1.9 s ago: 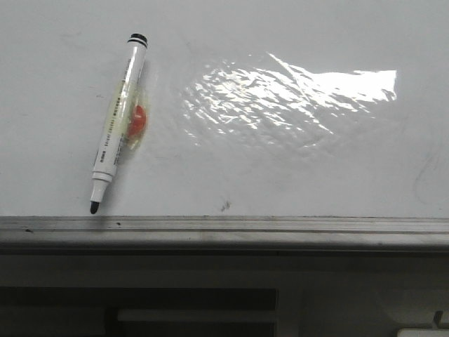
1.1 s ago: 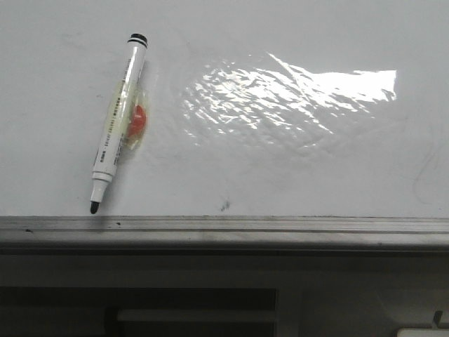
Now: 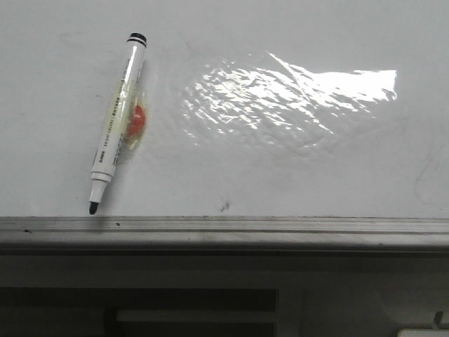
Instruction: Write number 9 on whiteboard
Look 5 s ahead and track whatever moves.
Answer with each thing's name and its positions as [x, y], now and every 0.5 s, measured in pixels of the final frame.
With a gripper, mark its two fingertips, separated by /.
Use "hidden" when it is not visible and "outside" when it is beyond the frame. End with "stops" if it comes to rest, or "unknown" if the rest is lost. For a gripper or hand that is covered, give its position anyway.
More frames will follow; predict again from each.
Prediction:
white marker with taped red magnet: [119, 121] [119, 121] [119, 121] [119, 121] [119, 121] [119, 121] [120, 119] [178, 101] [214, 117] [219, 112] [226, 44]
left black gripper: outside outside outside [34, 120]/[0, 133] [119, 149]/[0, 165] [124, 171]/[45, 190] [121, 166]/[52, 184] [133, 154]/[166, 173] [153, 172]/[184, 209] [156, 150]/[179, 188] outside
right black gripper: outside outside outside outside outside outside outside [413, 71]/[448, 77] [248, 27]/[302, 36] [240, 54]/[283, 60] outside

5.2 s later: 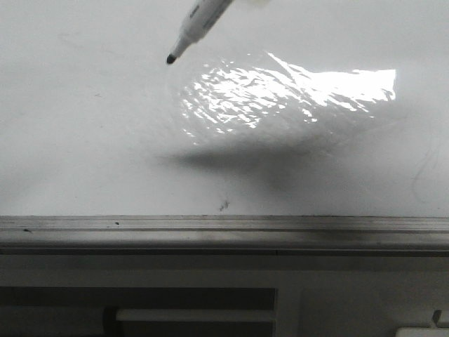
white marker with taped red magnet: [230, 0] [255, 0] [228, 25] [201, 51] [174, 76] [145, 84] [109, 78] [65, 107] [79, 120] [87, 125] [90, 124]
left black gripper: outside outside outside outside [67, 90]/[89, 128] [108, 102]/[142, 132] [91, 97]/[127, 110] [56, 128]/[76, 121] [91, 141]/[72, 112] [82, 120]/[68, 84] [44, 75]/[64, 44]
right black gripper: outside outside outside outside [177, 27]/[217, 35] [143, 34]/[192, 42] [107, 31]/[197, 54] [101, 32]/[204, 59] [100, 35]/[207, 63] [113, 24]/[216, 43] [136, 4]/[230, 7]

